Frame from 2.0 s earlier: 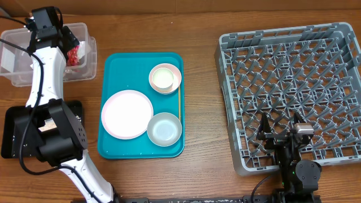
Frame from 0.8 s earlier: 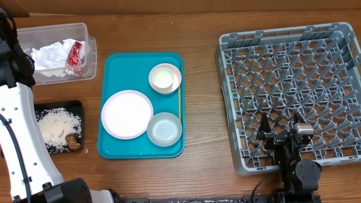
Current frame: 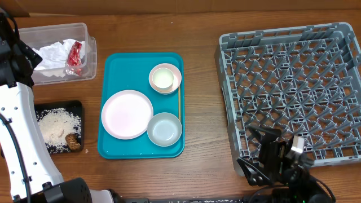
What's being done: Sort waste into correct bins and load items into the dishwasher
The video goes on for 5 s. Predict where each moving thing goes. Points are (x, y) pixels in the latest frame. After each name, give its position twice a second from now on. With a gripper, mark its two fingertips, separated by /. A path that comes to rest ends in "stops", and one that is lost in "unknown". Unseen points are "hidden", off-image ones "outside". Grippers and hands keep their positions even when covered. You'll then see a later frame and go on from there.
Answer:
grey bowl: (164, 129) (164, 129) (164, 129) (164, 129) (164, 129) (164, 129) hidden hidden (252, 57) (273, 49) (266, 59)
robot's right gripper: (239, 154)/(250, 124) (251, 132)/(255, 112) (195, 91)/(220, 86) (146, 129)/(172, 119) (140, 138)/(162, 130) (140, 149)/(157, 141) (152, 142)/(155, 141) (162, 114)/(162, 114) (258, 43)/(258, 43) (266, 43)/(266, 43) (265, 52)/(265, 52)

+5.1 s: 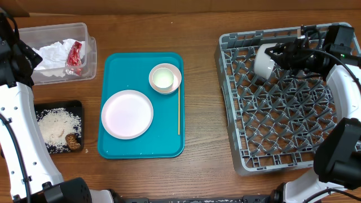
grey bowl: (265, 61) (266, 62) (266, 63) (265, 60) (270, 67) (275, 73) (278, 77) (278, 79) (279, 81) hidden hidden
robot's right gripper: (266, 52)/(266, 52) (266, 48)/(266, 48) (267, 53)/(267, 53) (266, 51)/(266, 52) (269, 54)/(269, 54) (296, 65)/(299, 69) (310, 62)/(313, 65) (281, 67)/(281, 67) (292, 78)/(292, 78) (215, 51)/(237, 55) (145, 101)/(169, 99)

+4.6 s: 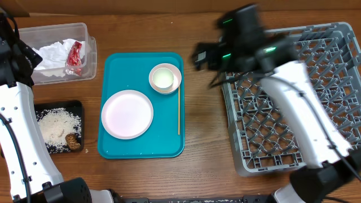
pink plate: (127, 114) (127, 114) (127, 114) (128, 119) (163, 88) (215, 43) (245, 40) (246, 46) (241, 52) (238, 55) (237, 56)
robot's right gripper: (189, 62)/(217, 63) (142, 106)/(163, 105) (147, 121)/(159, 122) (152, 122)/(153, 122) (164, 107)/(165, 107) (263, 52)/(264, 52) (277, 50)/(277, 50) (272, 52)/(272, 52) (261, 59)/(265, 60) (247, 46)/(251, 47) (181, 73)/(201, 73)

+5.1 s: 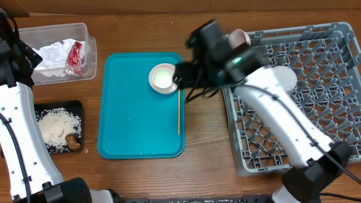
white cup: (163, 79) (163, 79) hidden hidden hidden hidden (301, 58) (301, 81) (288, 96) (285, 101) (285, 104)
robot's right gripper: (173, 84)/(192, 82) (148, 70)/(164, 67) (149, 84)/(163, 80) (148, 94)/(160, 89) (157, 89)/(157, 89) (165, 61)/(165, 61) (289, 47)/(289, 47) (315, 73)/(315, 73) (295, 91)/(295, 91) (300, 95)/(300, 95) (300, 95)/(300, 95)

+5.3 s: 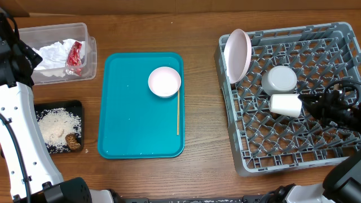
white cup: (285, 105) (291, 105) (297, 114) (297, 114) (297, 114) (297, 115) (299, 117) stops
small pink bowl: (164, 82) (164, 82) (164, 82) (164, 82) (164, 82) (164, 82) (164, 82) (164, 82) (164, 82) (164, 82) (164, 91)
robot's right gripper: (299, 98)/(299, 98) (307, 101)/(307, 101) (322, 109)/(322, 109) (316, 95)/(316, 95) (301, 106)/(301, 106) (303, 107)/(303, 107) (308, 114)/(308, 114) (294, 89)/(294, 89) (177, 75)/(203, 72) (148, 93)/(169, 83) (150, 110)/(164, 100)

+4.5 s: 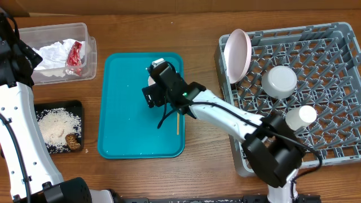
small pink bowl: (164, 82) (164, 91) (164, 100) (164, 104) (163, 104) (163, 105) (208, 95) (321, 72) (330, 62) (316, 65) (317, 68)
robot's right gripper: (148, 93)/(169, 83) (150, 110)/(164, 100) (147, 118)/(152, 114) (149, 119)/(154, 115) (149, 119)/(153, 116) (154, 119)/(154, 119) (163, 99)/(163, 99) (321, 51)/(321, 51) (335, 54)/(335, 54) (319, 57)/(319, 58) (323, 60)/(323, 61)

